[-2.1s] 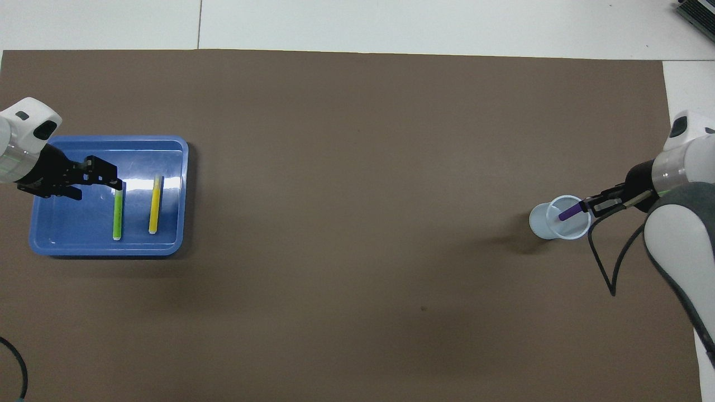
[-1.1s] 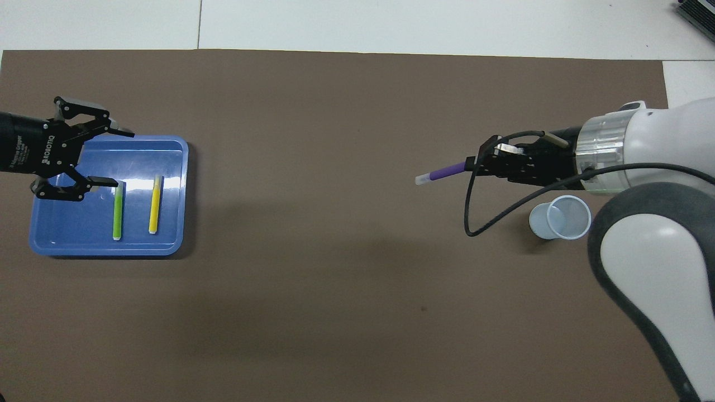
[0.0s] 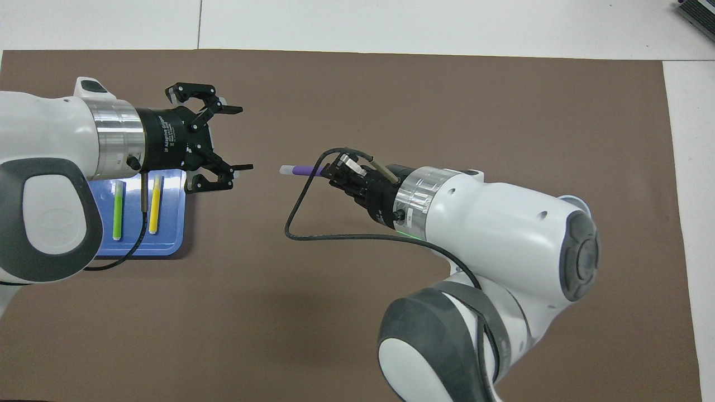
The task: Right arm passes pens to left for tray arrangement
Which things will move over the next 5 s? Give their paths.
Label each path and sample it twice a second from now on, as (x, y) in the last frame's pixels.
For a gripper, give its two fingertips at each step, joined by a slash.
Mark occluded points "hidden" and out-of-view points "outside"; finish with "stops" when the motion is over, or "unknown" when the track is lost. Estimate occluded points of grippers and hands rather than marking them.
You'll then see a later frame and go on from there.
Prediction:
purple pen: (307, 171) (276, 188) (277, 189) (278, 188) (278, 188) (279, 187) (279, 186) (279, 186) (281, 187) stops
robot's left gripper: (235, 110)/(245, 162) (276, 131)/(284, 182) (259, 142)/(268, 194) (259, 155)/(268, 204) (266, 156)/(275, 205) (272, 159)/(281, 204) (273, 159)/(281, 202) (278, 164)/(286, 202) (283, 178)/(285, 187) stops
robot's right gripper: (335, 177)/(328, 169) (303, 193)/(295, 186) (304, 191)/(297, 185) stops

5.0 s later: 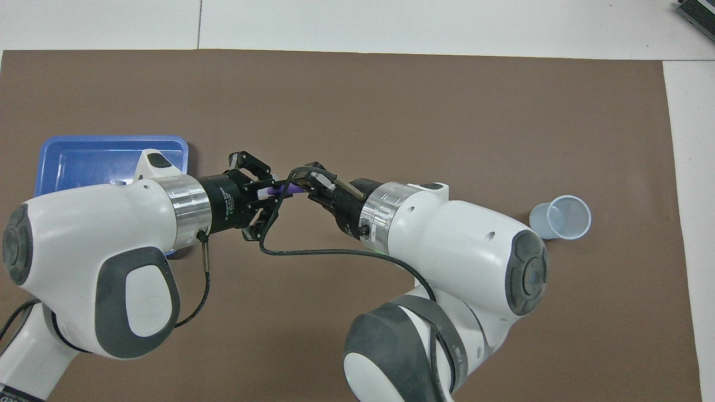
purple pen: (285, 190) (288, 197) (263, 224) (158, 242) (86, 235) (69, 219) (67, 213) (76, 208) (83, 205) (85, 205) (89, 205)
robot's left gripper: (285, 181)/(287, 191) (288, 187)/(289, 197) (250, 217)/(244, 225) (167, 231)/(158, 234) (90, 229)/(81, 229) (77, 213)/(68, 213) (78, 206)/(70, 205) (86, 202)/(79, 202) (90, 200)/(83, 200) (94, 198)/(77, 197) (99, 195)/(74, 194)
robot's right gripper: (310, 191)/(297, 180) (338, 199)/(303, 166) (450, 194)/(407, 182) (531, 212)/(481, 213) (582, 220)/(529, 217) (598, 209)/(543, 207) (601, 209)/(545, 210) (607, 208)/(551, 208) (625, 209)/(568, 206) (649, 220)/(590, 214) (646, 220)/(588, 215)

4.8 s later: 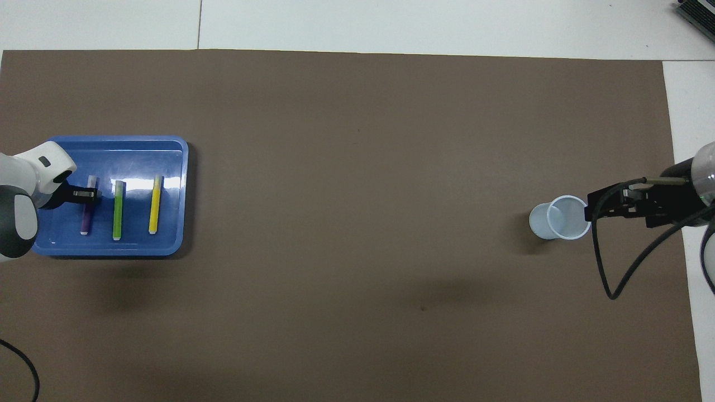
robot's left gripper: (99, 198)/(73, 197) (94, 183)/(63, 184) (87, 156)/(40, 163) (77, 134)/(25, 143) (90, 139)/(34, 145) (77, 158)/(14, 163) (90, 192)/(27, 196) (97, 199)/(36, 202) (88, 200)/(24, 204) stops
robot's right gripper: (646, 220)/(588, 215) (647, 220)/(589, 214) (651, 220)/(593, 214) (651, 220)/(593, 214) (651, 220)/(593, 214) (651, 220)/(593, 214) (651, 220)/(593, 214) (651, 220)/(593, 214) (653, 217)/(593, 211) (669, 204)/(606, 199) (669, 199)/(607, 194)

